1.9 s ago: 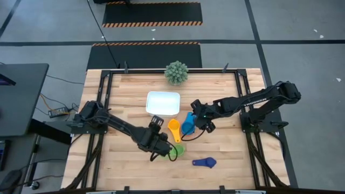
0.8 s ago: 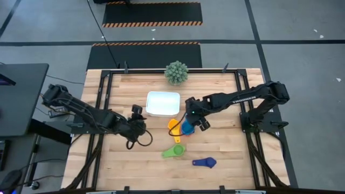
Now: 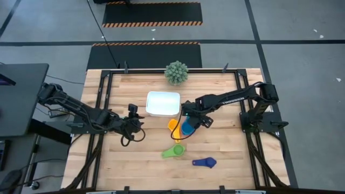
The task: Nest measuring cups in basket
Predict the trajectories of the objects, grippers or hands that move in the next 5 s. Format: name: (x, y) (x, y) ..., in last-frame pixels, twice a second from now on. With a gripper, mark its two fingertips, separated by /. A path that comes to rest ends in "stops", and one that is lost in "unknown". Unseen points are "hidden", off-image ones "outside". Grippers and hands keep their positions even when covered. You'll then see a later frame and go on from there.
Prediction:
robot's left gripper: (145, 117)/(144, 122) (145, 118)/(145, 123) (146, 118)/(145, 123) (147, 117)/(147, 122) (148, 113)/(149, 118) (149, 112)/(150, 118) (149, 113)/(150, 118) (149, 113)/(150, 118) (149, 113)/(150, 118) (154, 112)/(154, 117) (154, 112)/(154, 117)
robot's right gripper: (198, 122)/(189, 115) (196, 120)/(188, 114) (198, 115)/(189, 110) (189, 115)/(185, 106) (183, 112)/(183, 104) (182, 117)/(181, 109) (190, 118)/(189, 111) (194, 114)/(193, 106) (197, 123)/(195, 114) (198, 130)/(195, 117) (198, 128)/(195, 115)

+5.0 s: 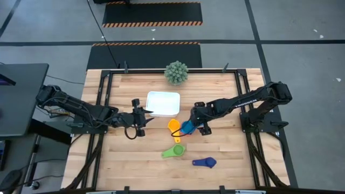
robot's left gripper: (154, 112)/(154, 117) (153, 112)/(154, 117) (153, 112)/(154, 117) (156, 125)/(155, 131) (160, 134)/(158, 139) (161, 131)/(160, 137) (167, 129)/(166, 134) (172, 130)/(171, 135) (172, 127)/(170, 131) (170, 128)/(168, 131) (168, 128)/(168, 129)
robot's right gripper: (198, 128)/(195, 115) (197, 128)/(195, 118) (197, 126)/(195, 118) (197, 127)/(196, 117) (200, 132)/(201, 121) (197, 138)/(199, 126) (197, 140)/(200, 129) (202, 140)/(204, 129) (200, 143)/(202, 131) stops

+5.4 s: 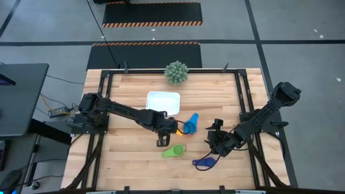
light blue measuring cup: (191, 124) (189, 124) (187, 124) (185, 125) hidden hidden hidden hidden hidden (184, 128) (184, 128)
yellow measuring cup: (174, 127) (175, 128) (177, 129) (180, 129) (187, 126) stops
robot's left gripper: (168, 131)/(168, 132) (172, 131)/(172, 132) (172, 134)/(172, 135) (173, 134)/(173, 134) (184, 130)/(185, 131) (186, 129)/(186, 130) (185, 128)/(187, 130) (187, 136)/(188, 140) (179, 154)/(178, 158) (180, 152)/(180, 157) (180, 153)/(180, 160)
robot's right gripper: (205, 140)/(206, 129) (201, 138)/(203, 128) (188, 144)/(190, 133) (193, 143)/(194, 132) (205, 128)/(207, 117) (208, 130)/(210, 119) (208, 131)/(210, 120) (205, 135)/(205, 123) (198, 132)/(198, 121) (197, 131)/(198, 120) (202, 136)/(202, 125)

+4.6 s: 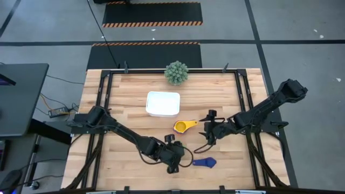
green measuring cup: (174, 151) hidden (174, 151) (174, 151) hidden hidden (174, 150) (180, 147) (191, 134) (190, 129) (190, 124)
robot's left gripper: (180, 152)/(181, 157) (180, 153)/(179, 160) (175, 146)/(170, 149) (176, 146)/(171, 145) (176, 151)/(171, 148) (174, 148)/(171, 146) (173, 147)/(172, 146) (179, 151)/(179, 151) (187, 137)/(187, 138) (184, 127)/(184, 128) (184, 131)/(185, 132)
robot's right gripper: (199, 132)/(199, 121) (202, 137)/(203, 126) (202, 138)/(203, 127) (200, 138)/(202, 127) (199, 137)/(201, 126) (198, 136)/(201, 126) (199, 138)/(201, 127) (204, 136)/(206, 125) (209, 133)/(212, 123) (212, 138)/(213, 127) (213, 140)/(213, 129)

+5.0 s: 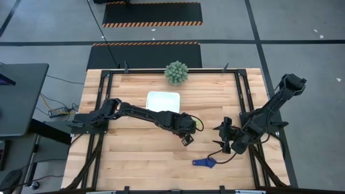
robot's left gripper: (184, 131)/(185, 132) (183, 132)/(185, 136) (181, 133)/(182, 137) (180, 136)/(181, 141) (180, 139)/(181, 143) (180, 139)/(181, 144) (182, 144)/(182, 148) (188, 152)/(186, 156) (192, 161)/(190, 164) (195, 162)/(193, 164) (196, 161)/(193, 163)
robot's right gripper: (213, 140)/(213, 129) (209, 141)/(210, 129) (200, 138)/(200, 127) (194, 135)/(194, 123) (193, 128)/(192, 117) (195, 128)/(193, 117) (203, 135)/(202, 124) (214, 153)/(213, 142) (220, 158)/(220, 146) stops

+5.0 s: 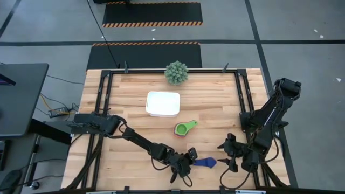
navy measuring cup: (205, 162) (206, 158) (204, 155) (199, 154) (197, 153) (197, 153) (198, 154) hidden hidden hidden hidden
robot's left gripper: (196, 161)/(193, 163) (194, 162)/(194, 162) (193, 163)/(193, 163) (190, 159)/(190, 159) (189, 161)/(189, 161) (189, 161)/(189, 161) (189, 160)/(189, 160) (191, 159)/(191, 159) (192, 159)/(192, 159) (193, 150)/(192, 154) (187, 145)/(187, 150)
robot's right gripper: (218, 160)/(218, 148) (217, 159)/(217, 148) (213, 155)/(213, 143) (204, 156)/(203, 143) (196, 163)/(195, 152) (193, 162)/(192, 153) (193, 159)/(192, 153) (194, 156)/(193, 154) (194, 156)/(194, 156) (195, 154)/(195, 154) (196, 147)/(196, 147)

